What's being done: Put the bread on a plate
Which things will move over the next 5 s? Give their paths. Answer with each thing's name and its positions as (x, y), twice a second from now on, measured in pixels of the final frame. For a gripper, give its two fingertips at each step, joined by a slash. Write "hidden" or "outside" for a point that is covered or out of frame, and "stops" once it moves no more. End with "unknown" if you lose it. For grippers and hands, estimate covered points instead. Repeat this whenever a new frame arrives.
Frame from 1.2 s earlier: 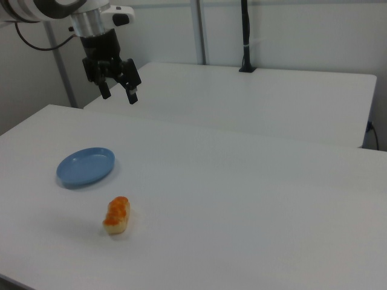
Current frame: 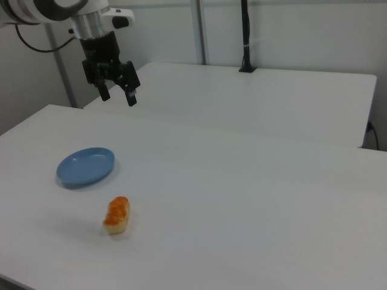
gripper: (133, 105)/(109, 101) (133, 105)/(109, 101) (133, 106)/(109, 102) (131, 107)/(107, 103) (132, 124)/(101, 124) (132, 148)/(99, 152) (133, 179)/(102, 184) (123, 195)/(94, 198) (127, 203)/(99, 204) (130, 211)/(104, 212) (126, 214)/(114, 214)

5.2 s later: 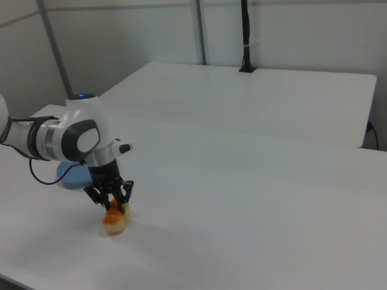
orange-topped bread: (116, 215) (105, 181) (96, 159) (91, 159) (86, 158) (86, 161) (90, 164) stops
gripper: (125, 213)/(114, 214) (109, 179)/(100, 179) (103, 148)/(95, 148) (86, 147)/(79, 146) (93, 156)/(87, 154) (94, 156)/(81, 154) (104, 128)/(87, 124) (116, 91)/(93, 90) (128, 97)/(100, 96) (140, 101)/(115, 98) (149, 107)/(124, 105)

